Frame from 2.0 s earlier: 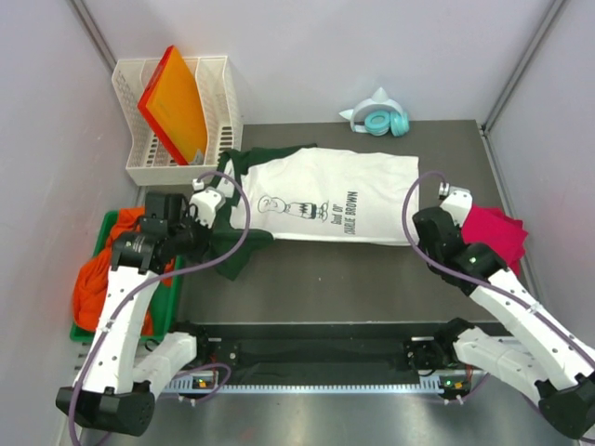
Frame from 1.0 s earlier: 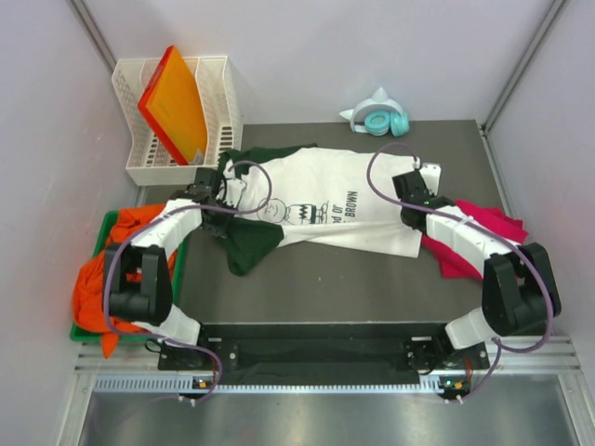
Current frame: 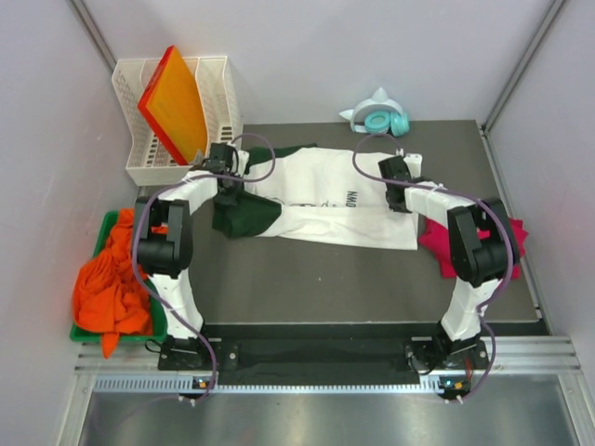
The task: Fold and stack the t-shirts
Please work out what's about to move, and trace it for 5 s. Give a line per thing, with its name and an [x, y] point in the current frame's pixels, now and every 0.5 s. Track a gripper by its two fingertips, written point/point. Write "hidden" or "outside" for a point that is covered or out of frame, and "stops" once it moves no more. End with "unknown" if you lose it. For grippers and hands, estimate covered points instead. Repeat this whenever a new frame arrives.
robot's left gripper: [228, 203]/[228, 203] [217, 194]/[240, 201] [214, 171]/[242, 176] [246, 220]/[268, 228] [243, 227]/[264, 235] [238, 242]/[256, 250] [229, 237]/[251, 245] [208, 227]/[231, 230] [210, 225]/[231, 225] [225, 223]/[225, 223] [224, 228]/[224, 228]
robot's right gripper: [408, 207]/[409, 207] [404, 206]/[419, 209] [390, 188]/[415, 193] [369, 222]/[377, 224] [369, 230]/[377, 232] [368, 232]/[377, 234] [370, 242]/[382, 244] [367, 212]/[383, 215] [380, 233]/[396, 236] [381, 235]/[397, 239] [376, 253]/[394, 258]

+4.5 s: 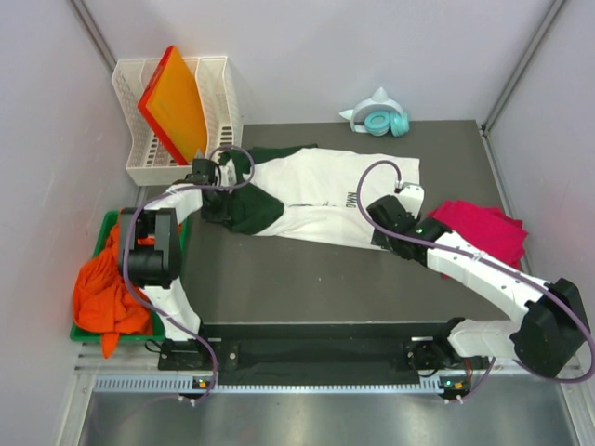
white t-shirt with dark green sleeves: [318, 195] [318, 196] [317, 197] [317, 197] [317, 198] [317, 199] [316, 203] [315, 211] [313, 226] [311, 235] [309, 237]
robot's left gripper: [225, 223]/[226, 223] [224, 228]/[224, 228] [222, 229]/[222, 229] [222, 235]/[222, 235] [221, 236]/[221, 236] [222, 236]/[222, 236] [221, 238]/[221, 238] [217, 247]/[217, 247] [212, 264]/[212, 264] [208, 270]/[211, 272] [201, 223]/[227, 230]
robot's right gripper: [381, 235]/[397, 238] [376, 253]/[395, 257] [375, 246]/[392, 252] [379, 244]/[384, 246] [381, 242]/[402, 250] [402, 239]/[420, 246] [408, 246]/[409, 247] [415, 257]/[415, 257] [414, 274]/[415, 274] [409, 280]/[414, 281] [363, 210]/[380, 212]

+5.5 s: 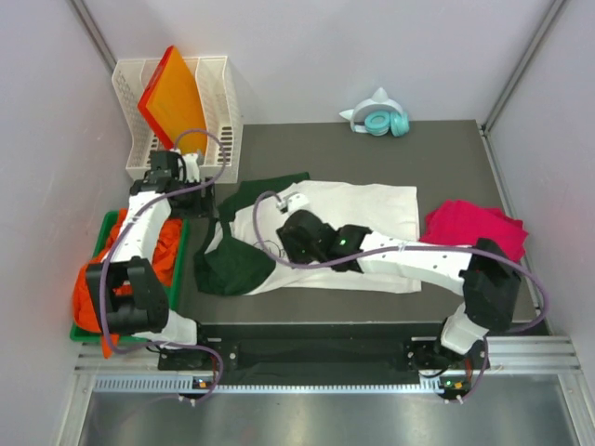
robot's left gripper: [192, 217]/[217, 215] [188, 221]/[208, 218] [198, 247]/[207, 248] [201, 269]/[211, 272] [202, 260]/[212, 263] [207, 256]/[214, 257] [210, 246]/[210, 246] [224, 214]/[224, 214] [245, 193]/[245, 193] [252, 195]/[270, 200] [215, 199]/[240, 206]
robot's right gripper: [290, 252]/[304, 244] [254, 268]/[266, 257] [283, 254]/[298, 245] [295, 243]/[311, 236] [297, 243]/[313, 236] [300, 246]/[317, 239] [301, 247]/[317, 240] [305, 252]/[321, 245] [312, 256]/[328, 250] [312, 257]/[329, 251] [292, 247]/[308, 241]

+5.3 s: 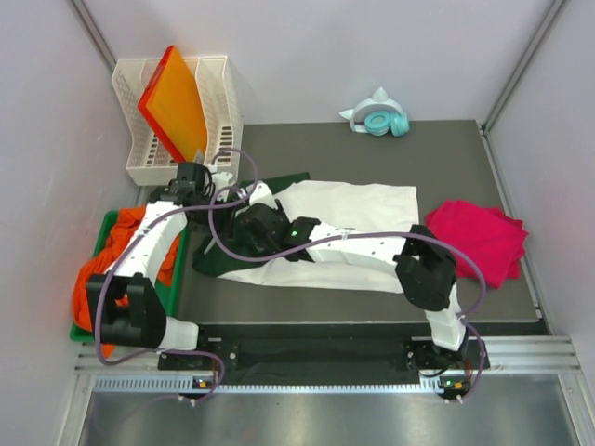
robot's left gripper: [216, 234]/[233, 238] [190, 239]/[192, 238] [173, 237]/[177, 235] [172, 239]/[176, 238] [173, 239]/[177, 237] [174, 240]/[178, 238] [175, 240]/[179, 238] [177, 240]/[180, 239] [198, 228]/[203, 228] [207, 234]/[211, 233] [214, 238]/[217, 238]
robot's right gripper: [261, 234]/[276, 226] [254, 230]/[268, 220] [237, 234]/[248, 223] [233, 242]/[242, 233] [247, 232]/[248, 231] [258, 223]/[258, 222] [285, 212]/[285, 212] [296, 226]/[302, 224] [264, 187]/[275, 184] [283, 222]/[289, 220] [297, 229]/[303, 228]

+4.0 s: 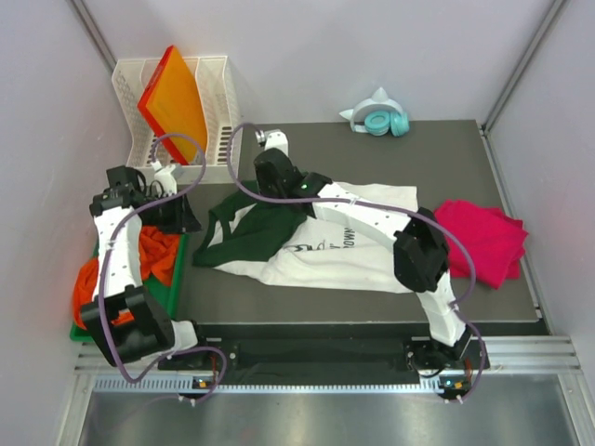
robot's left gripper: [199, 229]/[204, 229] [209, 235]/[213, 234] [214, 238]/[217, 238] [226, 228]/[230, 229] [239, 253]/[243, 254] [230, 259]/[232, 261] [218, 260]/[221, 261] [214, 203]/[219, 204] [214, 197]/[219, 198] [201, 187]/[206, 187] [205, 188]/[211, 188]
robot's right gripper: [262, 186]/[273, 184] [284, 223]/[291, 221] [297, 229]/[303, 228] [299, 220]/[308, 219] [329, 260]/[337, 259] [330, 260]/[338, 260] [332, 259]/[340, 260] [337, 203]/[348, 204] [385, 178]/[393, 179] [407, 179]/[415, 182] [412, 196]/[422, 200]

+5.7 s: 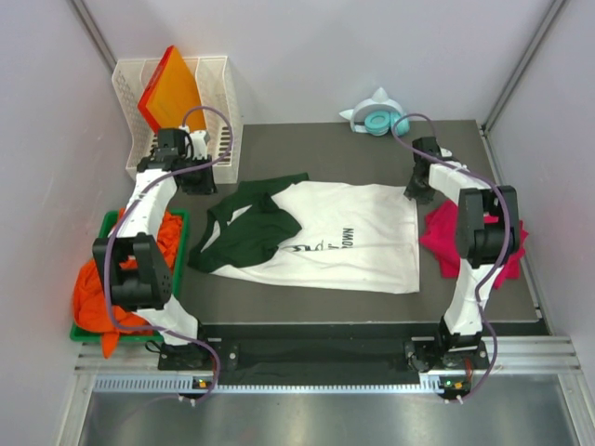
robot's left gripper: [212, 192]/[217, 192] [218, 185]/[222, 185] [243, 179]/[254, 180] [251, 181]/[252, 182] [250, 184]/[250, 184] [252, 186]/[252, 186] [247, 222]/[247, 222] [245, 234]/[252, 237] [253, 192]/[270, 196] [256, 213]/[272, 217] [258, 222]/[273, 228]
robot's right gripper: [412, 199]/[420, 202] [410, 201]/[415, 203] [408, 188]/[421, 192] [394, 178]/[406, 181] [381, 179]/[393, 182] [377, 187]/[388, 189] [372, 193]/[384, 195] [369, 196]/[381, 198] [373, 200]/[385, 202] stops

